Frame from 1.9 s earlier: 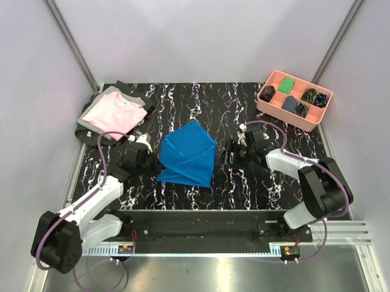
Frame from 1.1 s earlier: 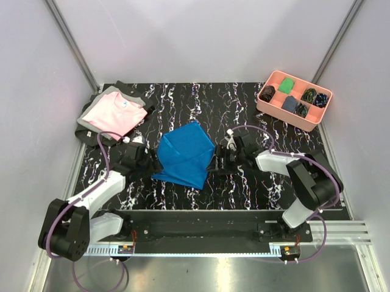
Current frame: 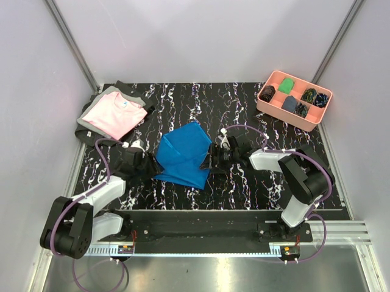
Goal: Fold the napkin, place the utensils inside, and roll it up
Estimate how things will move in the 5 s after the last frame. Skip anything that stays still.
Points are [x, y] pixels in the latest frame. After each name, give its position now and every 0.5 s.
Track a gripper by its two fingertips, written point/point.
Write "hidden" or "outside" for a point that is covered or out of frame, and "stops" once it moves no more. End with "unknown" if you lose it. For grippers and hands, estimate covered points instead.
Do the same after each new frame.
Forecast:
blue cloth napkin: [185, 157] [185, 158] [184, 158] [184, 157] [183, 156] [184, 159] [185, 164] stops
robot's left gripper: [155, 173]/[163, 169] [161, 176]/[161, 176] [161, 175]/[161, 175] [160, 172]/[160, 172] [160, 172]/[160, 172] [153, 172]/[164, 166] [146, 171]/[157, 165] [155, 168]/[167, 166] [160, 170]/[174, 172] stops
robot's right gripper: [200, 168]/[210, 171] [202, 168]/[214, 169] [184, 175]/[196, 164] [175, 187]/[184, 172] [181, 178]/[185, 171] [182, 177]/[182, 177] [185, 182]/[185, 182] stops

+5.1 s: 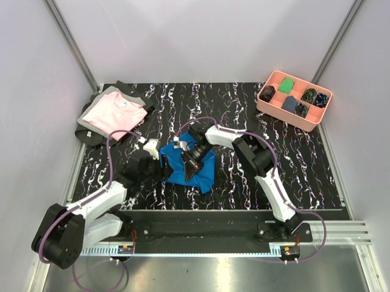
blue cloth napkin: [188, 164] [188, 163] [187, 161] [185, 159] [185, 158] [186, 158] [184, 156] stops
robot's left gripper: [161, 168]/[172, 170] [166, 168]/[167, 168] stops
robot's right gripper: [187, 182]/[187, 182] [186, 181]/[186, 181] [184, 177]/[188, 175] [198, 172]/[207, 162] [191, 185]/[198, 173] [199, 182]/[201, 179] [203, 177]/[204, 176] [205, 176]/[211, 174] [207, 159]/[216, 156] [197, 171]/[204, 168] [195, 171]/[203, 169]

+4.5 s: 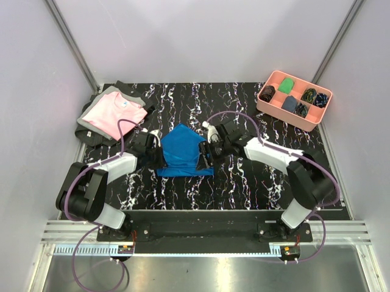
blue cloth napkin: [183, 154] [183, 154] [183, 153] [183, 154] [184, 154] [184, 154] [187, 156] [192, 158] stops
robot's left gripper: [167, 166]/[167, 166] [167, 166]/[167, 166] [167, 166]/[167, 166] [167, 166]/[167, 166] [167, 166]/[167, 166] [167, 166]/[167, 166] [161, 164]/[170, 161] [156, 170]/[171, 166] [163, 169]/[171, 167] [168, 169]/[168, 169] [168, 171]/[168, 171]
robot's right gripper: [197, 169]/[205, 167] [196, 171]/[204, 169] [196, 170]/[205, 168] [194, 166]/[204, 159] [184, 177]/[190, 164] [184, 177]/[189, 165] [187, 176]/[190, 168] [191, 179]/[194, 172] [190, 180]/[194, 173] [189, 183]/[195, 173] [182, 178]/[187, 165]

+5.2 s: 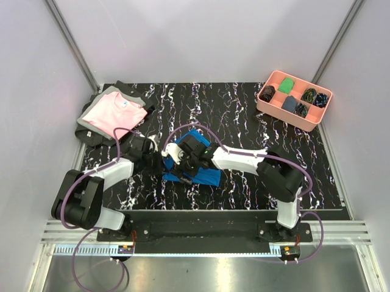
blue cloth napkin: [193, 160] [194, 161] [194, 162] [194, 166] [194, 167] [194, 167] [194, 167] [194, 166] [194, 164] [195, 166] [196, 168]
robot's left gripper: [168, 171]/[168, 171] [168, 172]/[168, 172] [168, 169]/[170, 168] [164, 167]/[171, 165] [162, 174]/[171, 171] [169, 174]/[169, 174] [170, 174]/[170, 174] [170, 174]/[170, 174] [171, 174]/[171, 174] [166, 171]/[172, 169] [159, 174]/[168, 171]
robot's right gripper: [182, 181]/[186, 168] [183, 180]/[187, 172] [184, 177]/[186, 174] [183, 183]/[184, 181] [183, 183]/[184, 181] [182, 184]/[185, 179] [177, 180]/[182, 168] [179, 190]/[183, 179] [183, 182]/[186, 175] [183, 182]/[184, 179] [182, 183]/[183, 182]

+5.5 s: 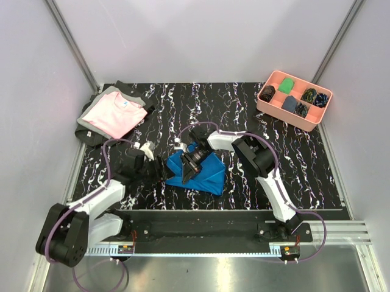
robot's left gripper: [163, 176]/[174, 174] [167, 176]/[174, 174] [170, 177]/[175, 176] stops
robot's right gripper: [184, 184]/[184, 184] [183, 186]/[184, 186] [183, 185]/[184, 185] [181, 179]/[185, 181] [202, 183]/[213, 175] [202, 189]/[211, 178] [204, 192]/[212, 186] [203, 191]/[214, 184] [203, 190]/[215, 182] [205, 193]/[215, 187] [208, 194]/[213, 192]

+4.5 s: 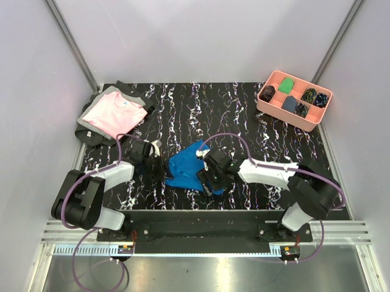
blue cloth napkin: [194, 169] [194, 173] [197, 174] [197, 173] [197, 175] [197, 177] [200, 178] [203, 176] [203, 175] [202, 173] [200, 170]
robot's left gripper: [172, 177]/[172, 177] [171, 177]/[171, 177] [172, 176]/[172, 176] [172, 176]/[172, 176] [172, 176]/[172, 176] [159, 172]/[170, 169] [156, 175]/[167, 171] [163, 173]/[174, 170] [175, 172]/[177, 172] stops
robot's right gripper: [205, 193]/[215, 187] [208, 194]/[213, 192] [198, 183]/[209, 176] [184, 193]/[191, 178] [187, 190]/[190, 184] [186, 188]/[187, 186] [190, 190]/[190, 189] [193, 186]/[193, 186] [192, 185]/[193, 185] [190, 176]/[195, 174] [187, 196]/[191, 184]

